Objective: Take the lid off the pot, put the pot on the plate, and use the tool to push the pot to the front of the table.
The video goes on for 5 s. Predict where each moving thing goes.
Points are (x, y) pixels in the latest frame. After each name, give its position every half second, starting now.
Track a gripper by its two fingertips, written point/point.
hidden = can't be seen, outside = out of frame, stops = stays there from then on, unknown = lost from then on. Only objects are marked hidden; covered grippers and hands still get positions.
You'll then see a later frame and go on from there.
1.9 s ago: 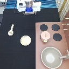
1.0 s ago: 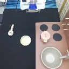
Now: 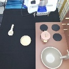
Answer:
gripper: (36, 17)/(46, 16) (40, 22)/(50, 21) (43, 29)/(52, 28) (43, 34)/(51, 33) (42, 36)/(49, 35) (41, 36)/(49, 36) (43, 37)/(47, 36) (44, 37)/(45, 37) (46, 35)/(47, 35) (46, 29)/(47, 29) (44, 25)/(45, 25)

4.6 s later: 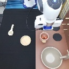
pink pot lid: hidden hidden hidden (47, 24) (46, 24) (46, 27) (46, 28) stops
gripper: (46, 28)/(47, 28) (44, 25)/(45, 25) (43, 26)/(44, 26) (47, 25)/(47, 25) (46, 24)/(47, 24) (45, 28)/(46, 28) (46, 27)/(48, 27) (45, 22)/(52, 22) (43, 23)/(50, 23) (40, 25)/(48, 25) (38, 29)/(46, 29)

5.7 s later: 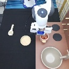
pink pot with two handles: (44, 37) (44, 37) (44, 37) (44, 37) (44, 37) (44, 37) (40, 37) (33, 37) (28, 37) (24, 37) (24, 38)
reddish-brown toy food: (44, 37) (44, 37) (44, 37) (44, 38) (45, 37) (44, 38) (40, 38) (34, 38) (28, 38) (24, 38) (25, 39)
gripper: (37, 34)/(44, 34) (37, 34)/(44, 34) (36, 35)/(43, 36) (36, 36)/(43, 37) (38, 37)/(41, 37) (40, 37)/(41, 37) (35, 37)/(36, 37) (28, 37)/(29, 37) (22, 37)/(23, 37) (19, 37)/(20, 37) (20, 39)/(21, 39)

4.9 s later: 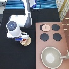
pink pot with two handles: (24, 38) (25, 39) (26, 39) stops
reddish-brown toy food: (24, 39) (26, 40) (26, 40) (26, 40) stops
gripper: (19, 38)/(20, 39) (21, 40)/(22, 40) (21, 40)/(23, 40) (21, 40)/(22, 40) (18, 39)/(24, 39) (14, 35)/(22, 36) (9, 34)/(18, 34) (3, 32)/(12, 32) (3, 30)/(10, 30) (6, 29)/(13, 29) (10, 28)/(17, 28)

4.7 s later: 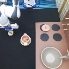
pink pot with two handles: (26, 39) (26, 39) (26, 39) (26, 39) (26, 39) (26, 39) (26, 39) (26, 39) (26, 39) (26, 40) (26, 41)
round cream plate: (26, 41) (26, 41) (26, 41) (26, 41) (26, 41) (26, 41) (26, 41) (26, 41) (26, 41) (26, 41) (26, 43)
cream slotted spatula: (11, 31) (11, 31) (11, 31) (11, 31) (12, 31) (14, 31) (16, 30) (20, 28) (24, 28) (25, 30) (25, 31)
reddish-brown toy food: (26, 39) (26, 39) (26, 39) (26, 39) (26, 39) (26, 39) (26, 39) (26, 39) (26, 39) (26, 40) (27, 41)
gripper: (8, 29)/(15, 29) (11, 27)/(17, 27) (11, 25)/(17, 25) (10, 25)/(15, 25) (14, 26)/(16, 26) (14, 26)/(15, 26) (15, 24)/(17, 24) (18, 22)/(20, 22) (23, 21)/(25, 21) (24, 23)/(26, 23) (22, 25)/(24, 25)

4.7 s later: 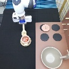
pink pot with two handles: (26, 40) (27, 42) (27, 45) (27, 45) (27, 46) (27, 49) (26, 54) (26, 57) (26, 60) (26, 63) (26, 65)
round cream plate: (26, 41) (27, 44) (28, 46) (28, 47) (28, 47) (27, 51) (27, 55) (27, 58) (27, 61) (26, 64) (26, 66)
cream slotted spatula: (24, 30) (25, 32) (26, 34) (27, 35) (29, 36) (28, 39) (27, 42) (27, 45) (26, 48) (26, 50) (26, 52)
reddish-brown toy food: (26, 40) (28, 42) (29, 44) (29, 45) (28, 46) (28, 49) (28, 53) (27, 56) (27, 59) (27, 62) (27, 64)
gripper: (23, 24)/(25, 24) (22, 26)/(24, 26) (25, 27)/(26, 27) (28, 25)/(29, 25) (28, 29)/(29, 29) (27, 32)/(28, 31) (26, 35)/(28, 35) (26, 38)/(28, 38) (26, 41)/(28, 41) (26, 43)/(28, 43) (26, 45)/(27, 45)

